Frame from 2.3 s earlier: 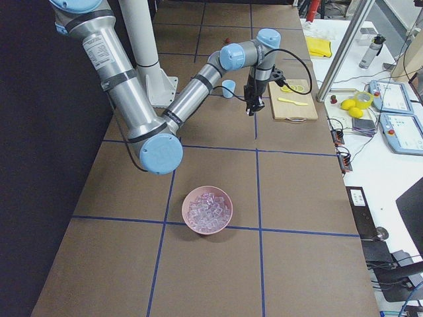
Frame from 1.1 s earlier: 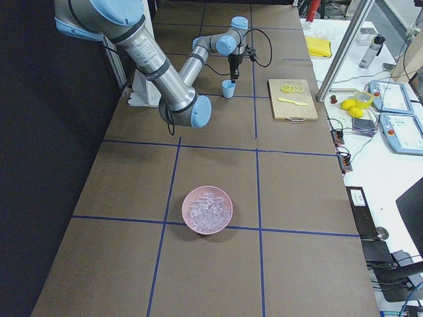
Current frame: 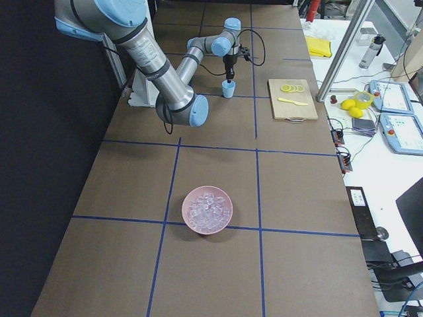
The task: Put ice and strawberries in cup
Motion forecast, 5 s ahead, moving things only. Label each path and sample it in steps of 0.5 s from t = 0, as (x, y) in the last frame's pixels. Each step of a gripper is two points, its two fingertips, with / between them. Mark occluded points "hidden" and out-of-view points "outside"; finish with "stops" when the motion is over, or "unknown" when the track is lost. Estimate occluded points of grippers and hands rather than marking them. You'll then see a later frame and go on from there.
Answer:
robot's left gripper: outside outside outside/(240, 3) (240, 10)/(241, 14) (234, 21)/(235, 26) (228, 30)/(229, 36) (226, 34)/(227, 40) (226, 36)/(227, 42) stops
robot's right gripper: (228, 79)/(229, 82) (227, 75)/(230, 83) (237, 72)/(239, 83) (244, 86)/(248, 99) (258, 117)/(266, 131) (260, 143)/(270, 160) (260, 149)/(269, 166) stops

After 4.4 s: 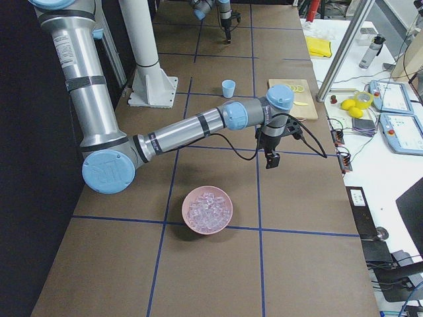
small red strawberry: (227, 40) (228, 37) (230, 35) (232, 32) (233, 40) (235, 48) (233, 58) (232, 67) (231, 73) (229, 78) hidden
robot's left gripper: (227, 38)/(228, 43) (227, 38)/(228, 43) (227, 38)/(227, 40) (231, 31)/(232, 33) (235, 35)/(236, 38) (234, 47)/(235, 50) (233, 56)/(234, 59) (231, 67)/(232, 70) (230, 76)/(231, 79) (228, 79)/(229, 82) (227, 79)/(229, 83)
robot's right gripper: (259, 150)/(268, 167) (260, 150)/(268, 167) (259, 150)/(268, 167) (258, 157)/(265, 176) (252, 179)/(259, 200) (239, 196)/(245, 219) (232, 205)/(237, 230) stops

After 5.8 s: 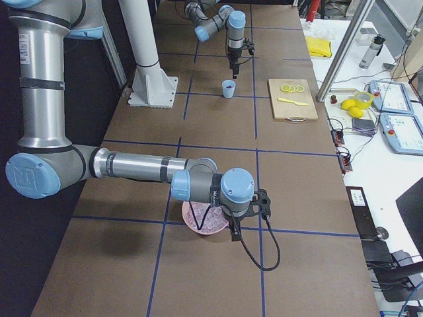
robot's left gripper: (231, 70)/(233, 79) (237, 50)/(238, 60) (246, 27)/(244, 36) (251, 11)/(249, 18) outside/(249, 5) outside/(245, 1) outside outside stops
robot's right gripper: (231, 208)/(234, 233) (231, 208)/(235, 233) (232, 207)/(236, 232) (232, 208)/(236, 232) (233, 208)/(238, 233) (237, 211)/(241, 235) stops

